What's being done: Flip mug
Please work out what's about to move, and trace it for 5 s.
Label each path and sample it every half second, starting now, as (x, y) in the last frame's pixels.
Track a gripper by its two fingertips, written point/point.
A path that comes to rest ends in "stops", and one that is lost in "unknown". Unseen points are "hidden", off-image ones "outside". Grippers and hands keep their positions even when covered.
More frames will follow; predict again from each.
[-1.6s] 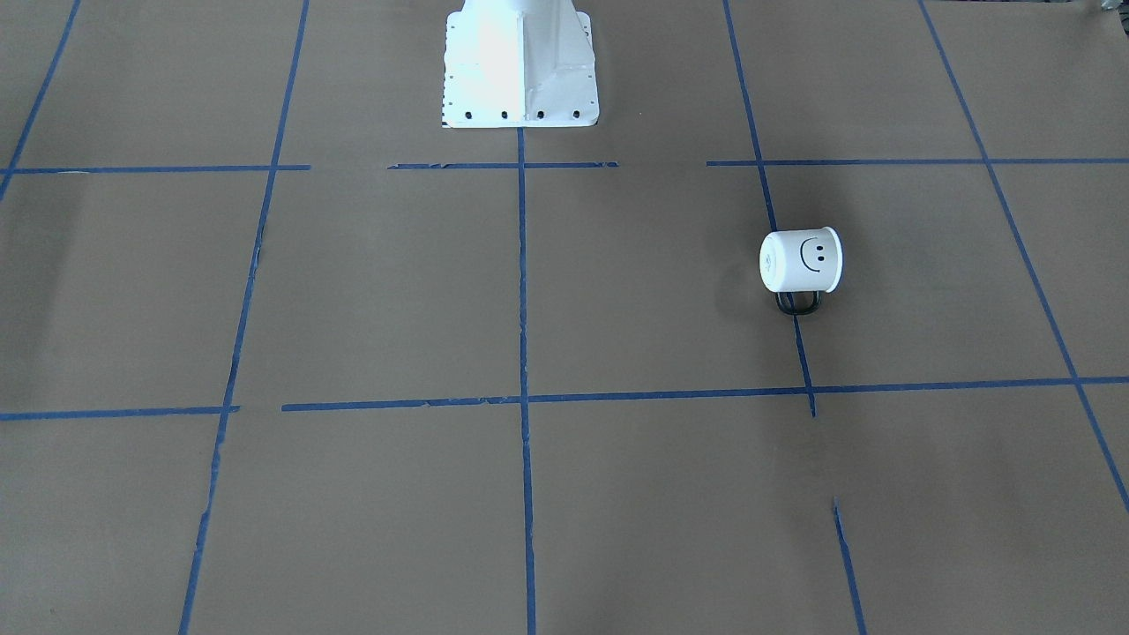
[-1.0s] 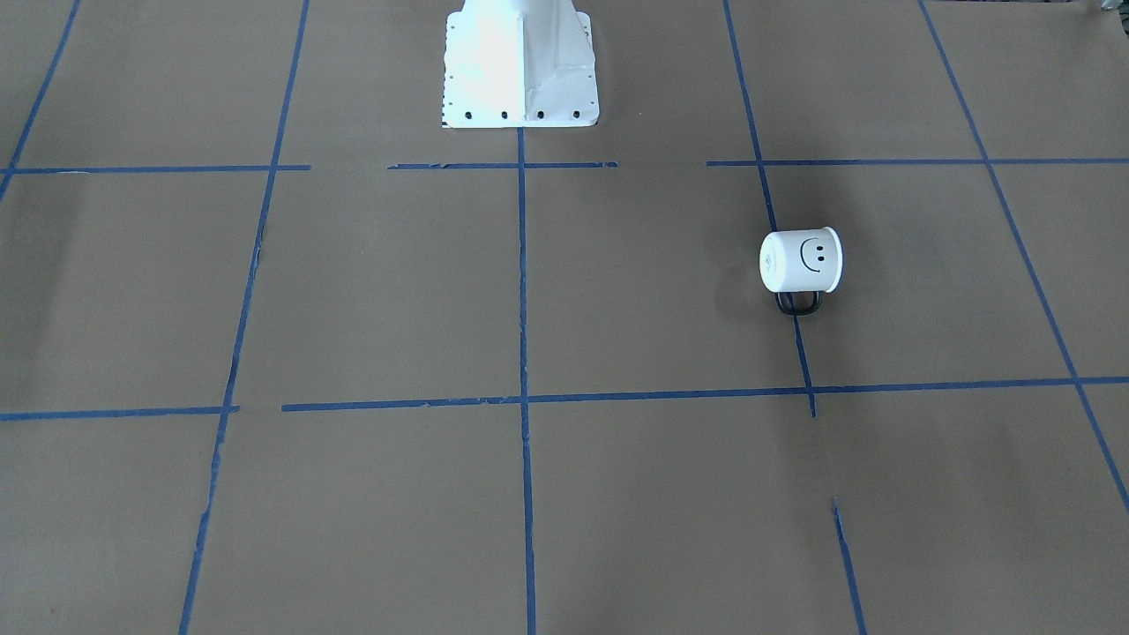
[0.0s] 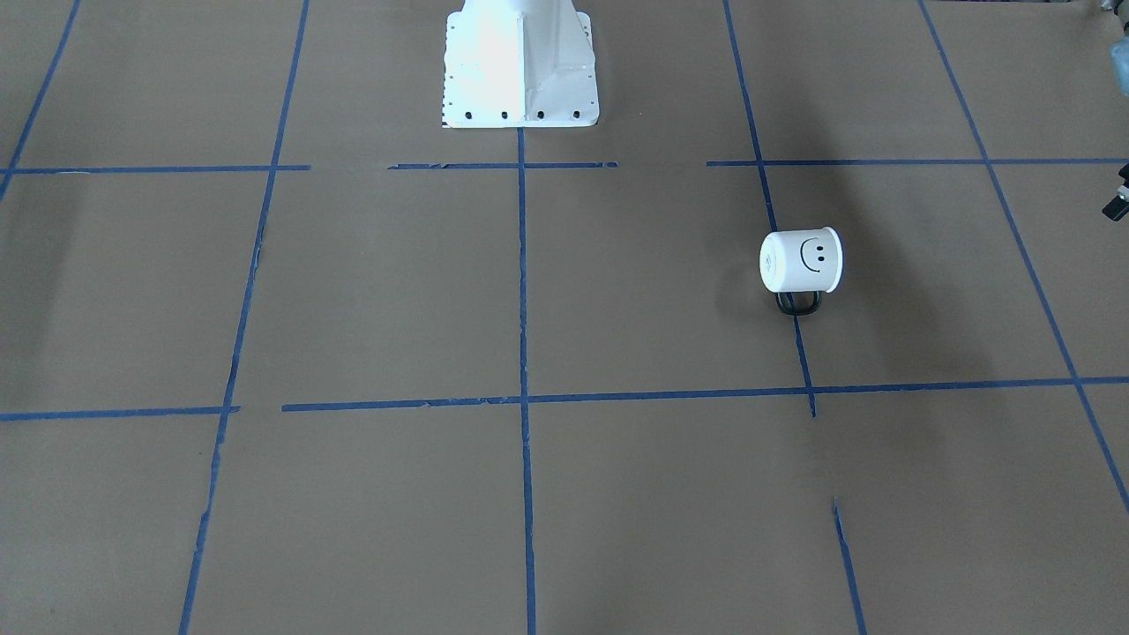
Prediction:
white smiley mug: (801, 265) (801, 265) (801, 265) (801, 265) (801, 265) (801, 264) (801, 263) (784, 262) (745, 262) (695, 263) (587, 279)
robot's left gripper: outside/(1110, 217) (1038, 233)/(1008, 217) (935, 244)/(916, 227) (883, 254)/(870, 232) (835, 257)/(823, 233) (812, 260)/(800, 238) (808, 259)/(799, 243) (801, 251)/(801, 248) (769, 245)/(769, 245) (683, 268)/(681, 268) (563, 281)/(560, 282)

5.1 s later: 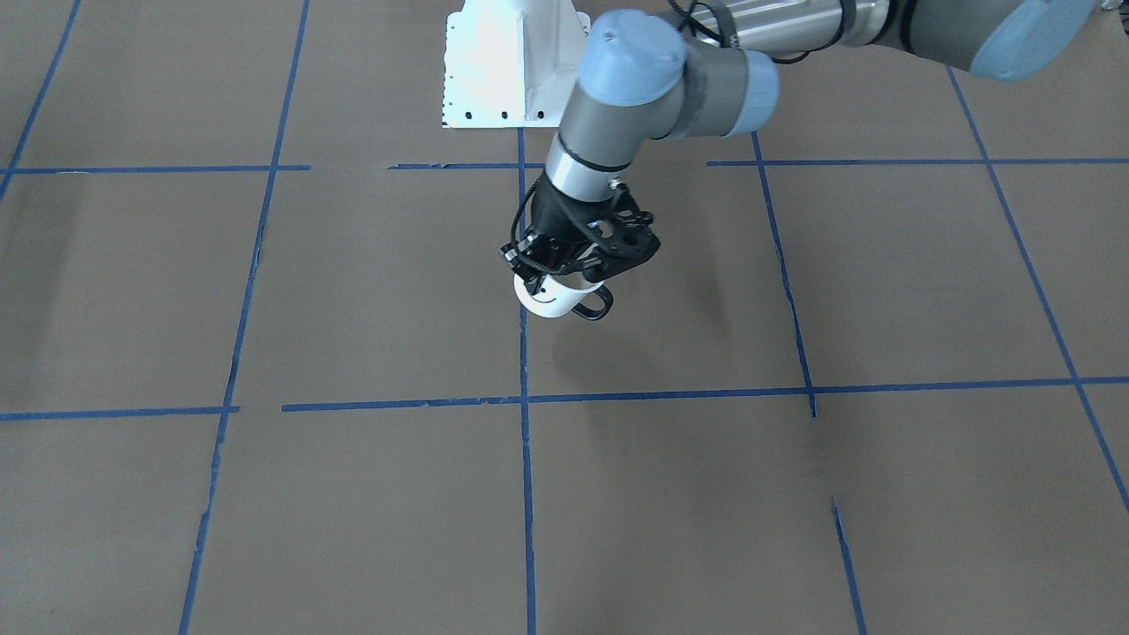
white smiley mug: (556, 284) (531, 282) stops
robot's left gripper: (538, 288)/(534, 289) (509, 298)/(506, 300) (502, 302)/(499, 304) (501, 305)/(498, 308) (505, 308)/(502, 311) (517, 301)/(494, 319) (530, 277)/(476, 314) (628, 273)/(563, 301) (809, 301)/(736, 316) (1041, 307)/(962, 310) outside

